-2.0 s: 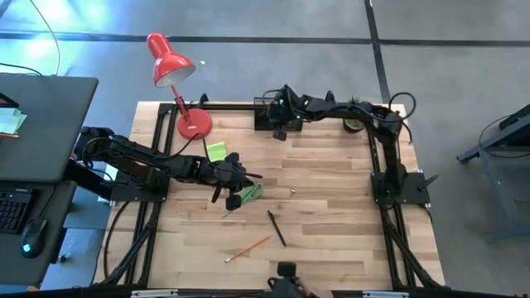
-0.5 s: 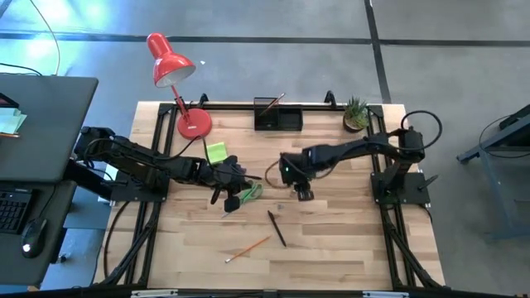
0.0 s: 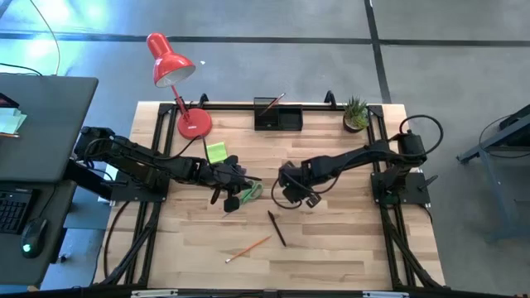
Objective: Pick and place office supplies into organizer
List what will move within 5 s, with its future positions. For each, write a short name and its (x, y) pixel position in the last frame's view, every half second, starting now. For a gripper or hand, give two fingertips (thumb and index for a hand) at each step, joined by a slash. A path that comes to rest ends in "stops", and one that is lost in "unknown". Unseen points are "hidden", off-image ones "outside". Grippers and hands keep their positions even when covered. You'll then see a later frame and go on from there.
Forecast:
robot's left gripper: (251, 187)/(251, 187) (251, 187)/(251, 187) (251, 187)/(251, 187) (251, 187)/(251, 187) (251, 187)/(251, 187) (251, 187)/(251, 187) (251, 186)/(251, 187) (251, 186)/(251, 187) (246, 187)/(246, 188) (247, 186)/(247, 187) (239, 168)/(241, 174)
robot's right gripper: (294, 192)/(290, 187) (296, 194)/(291, 189) (296, 196)/(292, 192) (296, 194)/(296, 194) (296, 193)/(296, 193) (271, 154)/(271, 154) (269, 124)/(269, 124) (271, 124)/(270, 121) (275, 139)/(274, 133) (292, 170)/(291, 164) (305, 163)/(305, 159)

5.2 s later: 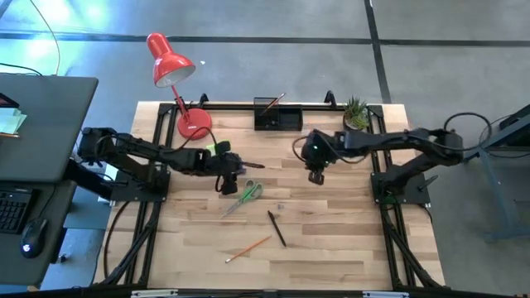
purple binder clip: (240, 171) hidden hidden hidden hidden hidden hidden hidden hidden (271, 123) (271, 123)
robot's left gripper: (240, 164)/(241, 172) (238, 162)/(239, 170) (237, 169)/(238, 174) (236, 173)/(237, 177) (241, 166)/(241, 167) (259, 130)/(259, 130) (260, 119)/(260, 120) (262, 121)/(262, 123) (254, 125)/(256, 131) (249, 163)/(251, 168) (254, 179)/(256, 183)
robot's right gripper: (305, 169)/(305, 166) (303, 187)/(303, 184) (303, 188)/(303, 185) (304, 187)/(303, 184) (303, 186)/(303, 183) (303, 186)/(303, 183) (303, 186)/(303, 182) (304, 186)/(304, 182) (304, 186)/(304, 183) stops

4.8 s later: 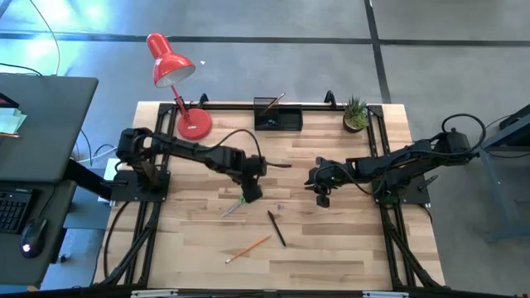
green-handled scissors: (246, 196) (246, 196) (246, 196) (248, 195) (261, 178) (281, 151) (284, 146) stops
robot's left gripper: (251, 178)/(253, 182) (249, 184)/(253, 191) (249, 182)/(254, 191) (251, 186)/(253, 190) (265, 174)/(266, 178) (288, 136)/(289, 137) (277, 144)/(278, 146) (272, 137)/(276, 147) (284, 133)/(288, 142) (267, 142)/(269, 148) (260, 147)/(262, 154)

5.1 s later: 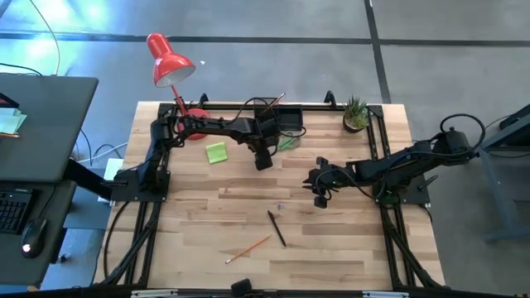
green-handled scissors: (283, 145) (283, 142) (282, 141) (282, 141) (282, 140) (282, 142) (282, 142) (282, 142) (282, 142) (284, 141) (287, 133)
robot's left gripper: (263, 148)/(264, 154) (260, 151)/(262, 156) (255, 155)/(256, 158) (266, 153)/(266, 155) (258, 159)/(259, 161) (267, 144)/(268, 146) (262, 150)/(262, 150) (251, 167)/(251, 167) (250, 174)/(250, 174) stops
robot's right gripper: (303, 187)/(303, 184) (303, 187)/(303, 184) (303, 187)/(304, 184) (303, 188)/(304, 185) (304, 189)/(304, 186) (303, 175)/(304, 171) (301, 148)/(302, 143) (299, 143)/(298, 139) (296, 142)/(295, 139) (298, 145)/(297, 143) (301, 142)/(301, 142)

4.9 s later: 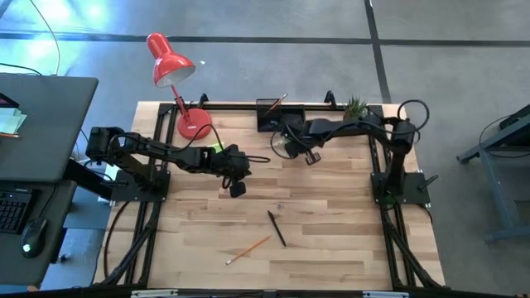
green-handled scissors: (287, 139) (287, 110) (295, 88) (288, 95) (282, 99) (277, 103) stops
hand on the right: outside outside (323, 295)/(328, 286) (311, 293)/(315, 283) outside outside outside outside (304, 295)/(298, 284) (302, 296)/(296, 286) outside
robot's right gripper: (300, 144)/(300, 144) (303, 110)/(303, 109) (311, 84)/(310, 84) (303, 93)/(303, 93) (295, 99)/(291, 96) (296, 96)/(296, 92) (289, 135)/(290, 132) (275, 142)/(276, 139) (271, 129)/(273, 127) (268, 126)/(269, 124) (269, 134)/(269, 132)

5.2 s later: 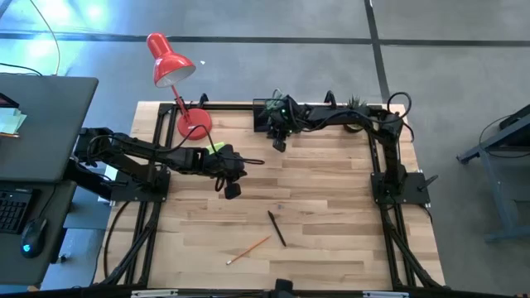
robot's left gripper: (246, 174)/(246, 174) (234, 186)/(234, 186) (230, 189)/(229, 195) (226, 185)/(223, 197) (225, 185)/(223, 191) (226, 189)/(225, 194) (226, 187)/(225, 194) (226, 187)/(224, 194) (227, 187)/(225, 194) (227, 188)/(225, 195) (229, 190)/(229, 191)
robot's right gripper: (267, 138)/(267, 136) (282, 171)/(281, 169) (293, 203)/(292, 200) (302, 208)/(301, 204) (304, 201)/(304, 198) stops

